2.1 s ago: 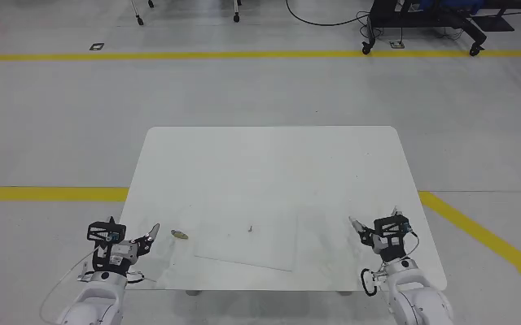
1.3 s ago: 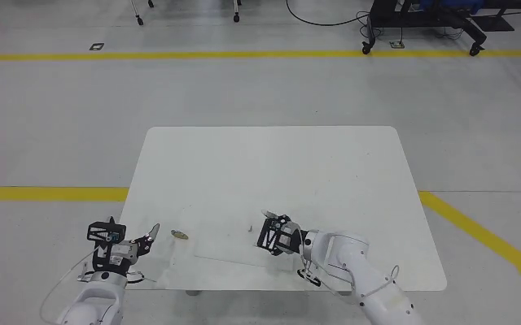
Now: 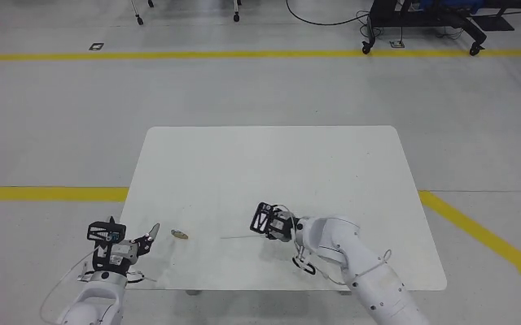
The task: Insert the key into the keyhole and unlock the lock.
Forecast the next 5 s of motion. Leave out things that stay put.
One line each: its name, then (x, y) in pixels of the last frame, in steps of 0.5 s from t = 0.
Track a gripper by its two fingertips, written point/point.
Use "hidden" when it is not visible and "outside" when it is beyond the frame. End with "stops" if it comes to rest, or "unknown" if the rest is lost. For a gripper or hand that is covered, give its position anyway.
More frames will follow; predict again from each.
small metal key: hidden (255, 205) (256, 200) (252, 201) (252, 201) (266, 200) (313, 199) (297, 199) (285, 203) (283, 205) (279, 201)
robot's left gripper: (109, 220)/(162, 227) (109, 220)/(162, 227) (110, 219)/(162, 227) (177, 217)/(179, 255) (181, 221)/(191, 262) (204, 208)/(212, 250) (256, 196)/(263, 228) (265, 204)/(265, 238) (281, 209)/(280, 224) (282, 212)/(281, 215) (277, 209)/(277, 210)
robot's right gripper: (256, 220)/(256, 220) (254, 207)/(254, 207) (263, 200)/(263, 199) (254, 203)/(254, 202) (254, 203)/(254, 203) (265, 198)/(265, 197) (319, 201)/(319, 201) (294, 203)/(294, 203) (286, 205)/(286, 205) stops

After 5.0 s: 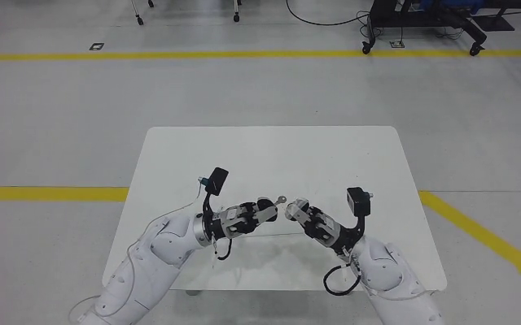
small metal key: (279, 201) (275, 210) (280, 216) (283, 215) (292, 208) (301, 202) (304, 199) stops
robot's left gripper: (277, 209)/(277, 210) (272, 220)/(272, 220) (276, 223)/(276, 223) (275, 215)/(279, 225) (226, 188)/(235, 214) (145, 190)/(180, 207) (144, 197)/(180, 226) (158, 208)/(173, 252) (160, 196)/(176, 240) (160, 196)/(176, 240) (166, 207)/(173, 247)
robot's right gripper: (288, 206)/(288, 206) (292, 218)/(299, 196) (284, 212)/(284, 211) (283, 214)/(283, 214) (307, 200)/(307, 200) stops

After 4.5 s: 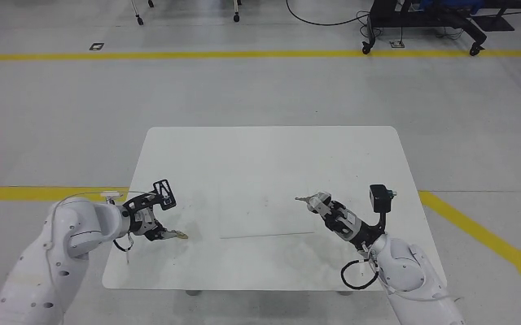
brass padlock: (179, 235) (179, 235) (179, 237) (180, 239) (180, 238) (179, 237) (184, 238) (187, 241) (189, 245) (198, 223) (208, 193)
robot's left gripper: (160, 196)/(176, 240) (166, 207)/(173, 247) (174, 231)/(175, 254) (171, 228)/(172, 242) (174, 228)/(175, 241) (173, 231)/(173, 237) (179, 235)/(179, 240) (184, 231)/(184, 250) (186, 240)/(186, 247) (198, 233)/(198, 233) (198, 209)/(198, 210)

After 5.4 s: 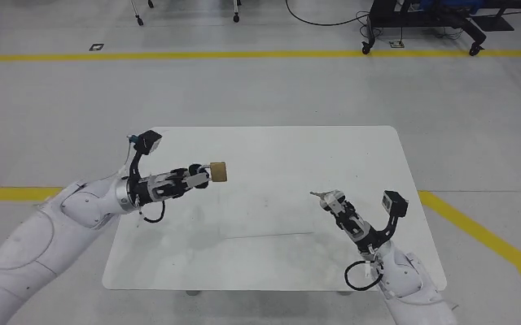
small metal key: (319, 195) (329, 192) (344, 182) (354, 181) (362, 179) (358, 178) (355, 178) (357, 178) (346, 184) (313, 204) (312, 209)
brass padlock: (214, 172) (208, 168) (234, 160) (250, 166) (263, 170) (266, 166) (270, 163) (275, 165) (276, 178) (277, 203) (270, 196)
robot's left gripper: (209, 176)/(209, 176) (202, 170)/(202, 171) (228, 164)/(228, 164) (257, 174)/(257, 174) (257, 174)/(257, 174) (232, 162)/(232, 161) (268, 168)/(267, 167) (268, 168)/(267, 167) (270, 189)/(269, 188) (268, 208)/(268, 207) (263, 197)/(263, 196)
robot's right gripper: (325, 194)/(325, 194) (335, 192)/(335, 191) (351, 183)/(351, 183) (370, 181)/(370, 180) (370, 181)/(370, 180) (370, 175)/(370, 175) (364, 180)/(364, 179) (369, 177)/(369, 177) (352, 191)/(352, 190) (320, 207)/(320, 206) (320, 213)/(320, 212)

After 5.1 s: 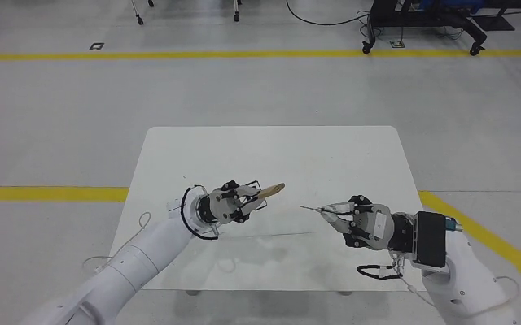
small metal key: (313, 209) (301, 214) (322, 209) (344, 190) (350, 175) (322, 182) (314, 186) (316, 189) (324, 190) (331, 182) (333, 184)
brass padlock: (268, 193) (274, 198) (288, 196) (300, 196) (308, 197) (310, 198) (307, 198) (295, 193) (280, 188) (273, 187) (275, 186)
robot's left gripper: (261, 194)/(261, 193) (265, 197)/(265, 197) (277, 200)/(277, 199) (300, 198)/(300, 197) (303, 202)/(303, 202) (305, 203)/(305, 203) (305, 199)/(305, 199) (301, 190)/(301, 190) (287, 178)/(287, 177) stops
robot's right gripper: (321, 213)/(321, 212) (306, 220)/(306, 219) (331, 216)/(331, 216) (372, 181)/(372, 181) (356, 176)/(356, 176) (329, 180)/(329, 180) (317, 192)/(317, 192) (304, 205)/(304, 205) (332, 195)/(332, 194) (337, 191)/(338, 191) (339, 185)/(340, 184)

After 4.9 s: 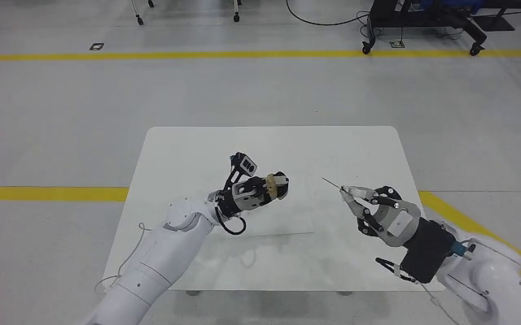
small metal key: (334, 184) (331, 180) (324, 182) (315, 196) (315, 198) (318, 195) (324, 185) (343, 169) (337, 170) stops
brass padlock: (272, 187) (285, 182) (291, 183) (293, 184) (297, 186) (298, 188) (295, 172) (294, 165) (305, 168) (305, 164) (304, 162)
robot's left gripper: (288, 179)/(288, 178) (289, 175)/(289, 175) (294, 178)/(294, 177) (294, 181)/(294, 181) (301, 183)/(301, 183) (305, 184)/(305, 183) (301, 168)/(300, 167) (298, 158)/(298, 157) (312, 162)/(312, 161) (311, 154)/(310, 154) (311, 154)/(310, 154)
robot's right gripper: (338, 190)/(339, 189) (330, 185)/(330, 185) (324, 189)/(324, 189) (314, 200)/(314, 200) (319, 203)/(319, 203) (319, 197)/(319, 196) (323, 189)/(323, 189) (356, 165)/(356, 165) (339, 173)/(339, 173) stops

